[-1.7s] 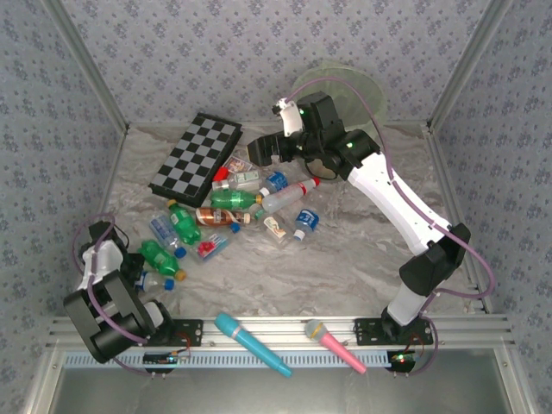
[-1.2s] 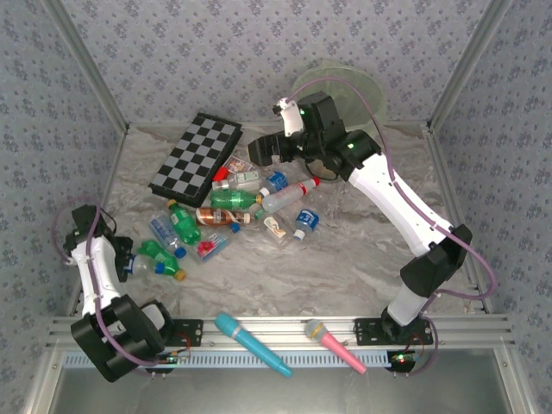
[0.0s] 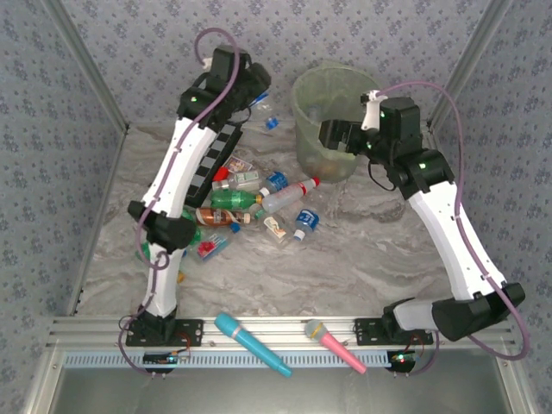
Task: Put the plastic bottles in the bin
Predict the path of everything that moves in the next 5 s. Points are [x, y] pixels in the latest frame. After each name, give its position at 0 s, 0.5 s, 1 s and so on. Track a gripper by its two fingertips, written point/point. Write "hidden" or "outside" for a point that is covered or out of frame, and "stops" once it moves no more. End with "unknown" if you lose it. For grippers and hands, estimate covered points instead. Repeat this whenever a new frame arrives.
small clear bottle with blue cap: [261, 105] [291, 90] [309, 91] [325, 108] hidden hidden hidden hidden hidden hidden hidden
robot's left gripper: [242, 92]/[258, 77] [277, 67]/[293, 57] [298, 67]/[312, 60] [296, 71]/[320, 59] [295, 75]/[321, 62] [270, 83]/[299, 70] [206, 143]/[232, 124] [161, 202]/[180, 176] [160, 270]/[174, 243] [165, 292]/[178, 270] [171, 286]/[178, 273]
robot's right gripper: [325, 127]/[357, 130] [339, 126]/[371, 130] [343, 128]/[376, 133] [343, 131]/[376, 136] [343, 132]/[375, 138] [329, 132]/[361, 135] [298, 136]/[329, 134] [276, 142]/[305, 135] stops

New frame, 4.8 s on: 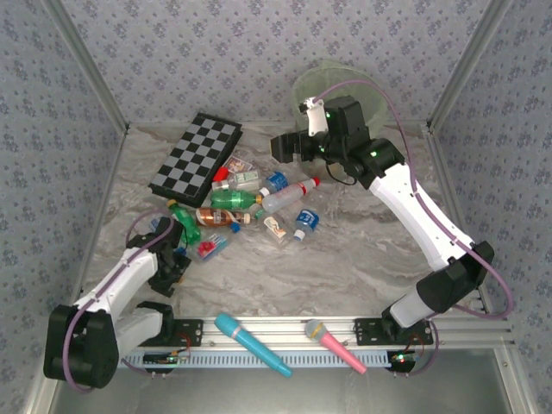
green bottle with yellow cap: [159, 264] hidden [170, 199] [196, 176] [226, 149] [256, 123] [292, 91] [323, 90] [337, 111] [332, 142] hidden
robot's left gripper: [169, 289]/[180, 270] [165, 282]/[170, 272] [150, 228]/[160, 219] [164, 203]/[174, 197] [187, 163]/[197, 157] [235, 118]/[243, 113] [261, 77]/[269, 73] [306, 88]/[314, 85] [314, 99]/[324, 96] [309, 102]/[330, 97] [293, 106]/[323, 100]
robot's right gripper: [274, 144]/[303, 137] [273, 144]/[302, 136] [278, 141]/[309, 135] [288, 135]/[320, 131] [292, 136]/[324, 133] [322, 131]/[356, 133] [339, 130]/[374, 133] [345, 133]/[380, 138] [349, 135]/[384, 141] [349, 135]/[384, 141] [344, 135]/[378, 141]

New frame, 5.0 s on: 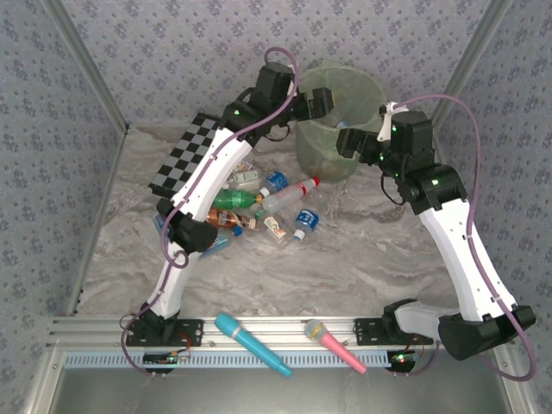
clear bottle with cream label and green cap: [273, 227] [273, 227] [273, 227] [273, 227] [272, 230] [271, 220] [292, 156] [332, 100] [358, 85] [354, 98] [328, 116]
robot's left gripper: [295, 106]/[325, 99] [245, 131]/[276, 122] [181, 175]/[207, 156] [170, 188]/[196, 169] [168, 194]/[195, 176] [170, 193]/[196, 175] [172, 181]/[198, 163] [174, 179]/[200, 160] [179, 173]/[205, 156] stops
robot's right gripper: [345, 135]/[379, 140] [312, 160]/[345, 159] [271, 198]/[295, 190] [261, 229]/[282, 216] [264, 239]/[281, 227] [263, 231]/[277, 221] [277, 164]/[293, 159] [323, 97]/[341, 97] [353, 89]/[371, 89] [354, 91]/[387, 90] [344, 91]/[378, 89]

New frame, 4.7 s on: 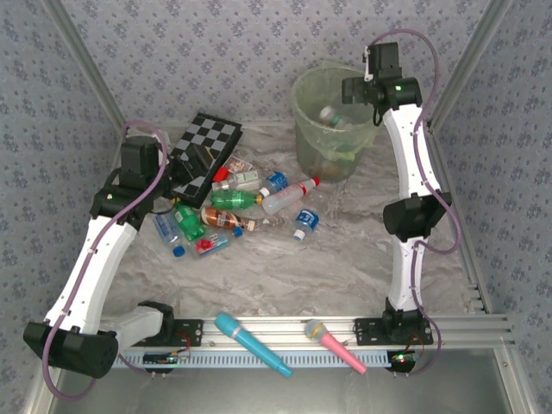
clear bottle with cream label and green cap: [333, 117] [324, 115] hidden hidden hidden hidden hidden hidden [320, 110] stops
clear bottle with pale blue label and blue cap: [169, 231] [169, 231] [169, 231] [169, 231] [169, 231] [169, 231] [163, 225] [152, 191] [199, 130] [265, 91] [319, 81]
robot's left gripper: [179, 173]/[205, 156] [176, 180]/[203, 162] [160, 220]/[186, 200] [154, 242]/[171, 224] [163, 258]/[178, 243] [167, 257]/[181, 245] [165, 253]/[172, 246] [156, 222]/[164, 217] [189, 166]/[199, 165] [245, 121]/[255, 124] [298, 95]/[307, 100]
robot's right gripper: [352, 91]/[386, 89] [336, 91]/[371, 88] [304, 108]/[337, 100] [278, 130]/[311, 117] [278, 137]/[311, 123] [278, 136]/[311, 123] [279, 136]/[312, 123] [285, 134]/[319, 123] [326, 118]/[364, 117] [369, 117]/[409, 124] [389, 123]/[429, 134]

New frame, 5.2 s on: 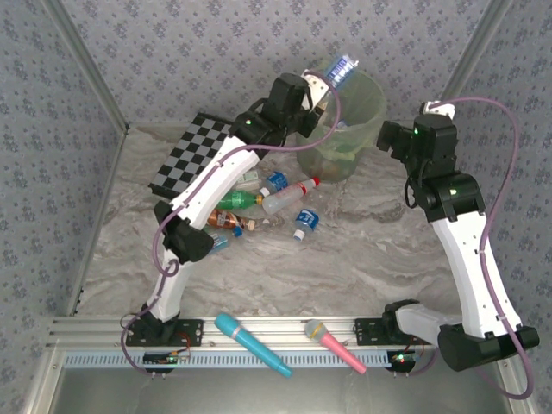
clear bottle with pale blue label and blue cap: [336, 79] [340, 88] [345, 110] [345, 117] stops
clear bottle with blue label and white cap: [308, 218] [308, 218] [308, 218] [308, 218] [308, 218] [308, 218] [308, 218] [309, 219] [310, 219] [313, 168] [342, 105]
robot's left gripper: [305, 102]/[313, 108] [311, 101]/[319, 107] [303, 94]/[329, 111] [291, 93]/[323, 110] [255, 120]/[289, 134] [196, 161]/[233, 164] [189, 181]/[224, 179] [190, 183]/[225, 181] [190, 183]/[225, 181] [191, 174]/[226, 171] [191, 172]/[225, 169]
robot's right gripper: [394, 126]/[434, 138] [397, 127]/[436, 140] [396, 129]/[434, 143] [392, 129]/[430, 142] [350, 141]/[386, 147] [315, 176]/[345, 185] [308, 196]/[332, 206] [305, 208]/[326, 218] [307, 209]/[323, 215] [307, 148]/[326, 150] [342, 78]/[364, 80]

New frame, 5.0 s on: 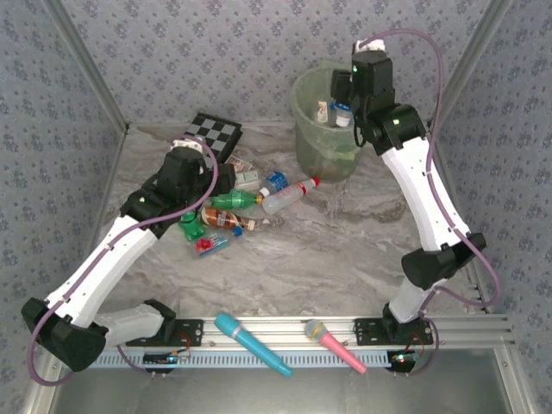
clear bottle with blue label and white cap: [344, 101] [347, 82] [339, 90] [340, 116] hidden [337, 122] stops
robot's left gripper: [191, 172]/[225, 169] [190, 171]/[225, 168] [183, 170]/[219, 167] [183, 171]/[219, 167] [184, 174]/[219, 171] [186, 184]/[221, 181] [191, 207]/[222, 202] [191, 215]/[223, 211] [181, 205]/[216, 201] stops
robot's right gripper: [344, 75]/[365, 77] [350, 56]/[370, 58] [336, 53]/[356, 55] [322, 57]/[356, 57] [321, 56]/[357, 55] [318, 76]/[354, 74] [317, 104]/[353, 102] [284, 153]/[318, 152] [275, 184]/[303, 191] [279, 194]/[304, 202] [298, 218]/[319, 223]

